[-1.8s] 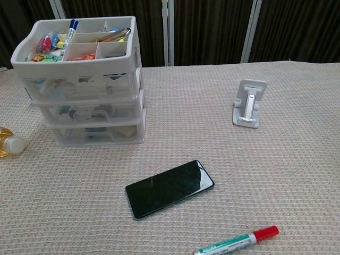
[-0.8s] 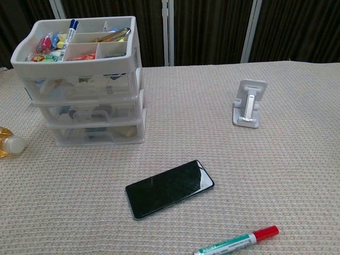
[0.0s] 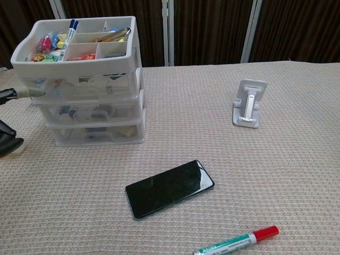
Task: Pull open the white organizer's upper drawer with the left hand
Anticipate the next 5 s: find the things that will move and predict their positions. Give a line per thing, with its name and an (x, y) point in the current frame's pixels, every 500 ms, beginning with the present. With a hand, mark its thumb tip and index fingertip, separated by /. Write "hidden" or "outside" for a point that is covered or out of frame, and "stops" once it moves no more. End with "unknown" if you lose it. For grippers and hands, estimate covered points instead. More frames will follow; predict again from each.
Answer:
translucent plastic drawer: (83, 87) (83, 87) (83, 87) (83, 87) (83, 87) (84, 87) (84, 90) (82, 93) (80, 95) stops
small white ball: (67, 89) (67, 89) (67, 89) (67, 89) (67, 89) (71, 89) (76, 91) (71, 97) (67, 100) stops
left robot hand: (23, 140)/(45, 92) (56, 141)/(71, 100) (74, 138)/(87, 100) (82, 133)/(95, 96) (87, 134)/(98, 98) (93, 133)/(103, 97) (94, 134)/(106, 100) (81, 139)/(99, 113) (61, 147)/(84, 122) (31, 123)/(58, 87) (12, 104)/(40, 67)

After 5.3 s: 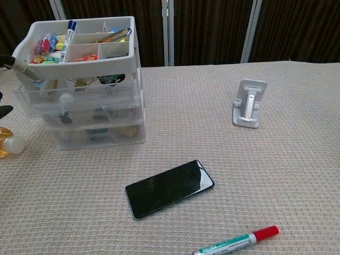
translucent plastic drawer: (80, 95) (79, 96) (76, 107) stops
small white ball: (67, 100) (66, 101) (68, 119) (63, 124) (58, 125) stops
left robot hand: (12, 107)/(38, 79) (25, 114)/(49, 97) (21, 121)/(36, 113) (12, 131)/(29, 124) (5, 111)/(28, 92) (5, 85)/(27, 52) (35, 88)/(53, 62) (50, 102)/(70, 81) (53, 113)/(74, 94) (53, 114)/(77, 96) (41, 118)/(69, 103)

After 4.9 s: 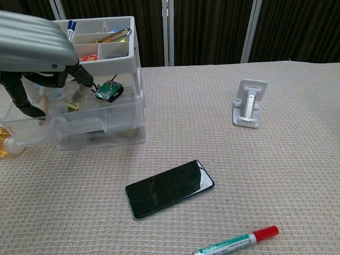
small white ball: (58, 125) (58, 125) (58, 125) (58, 125) (58, 127) (57, 122) (49, 100) (28, 69) hidden hidden hidden
left robot hand: (45, 117)/(72, 102) (27, 123)/(60, 107) (38, 126)/(70, 111) (49, 128)/(77, 114) (50, 132)/(72, 117) (49, 128)/(66, 115) (42, 107)/(55, 93) (24, 77)/(35, 59) outside outside outside

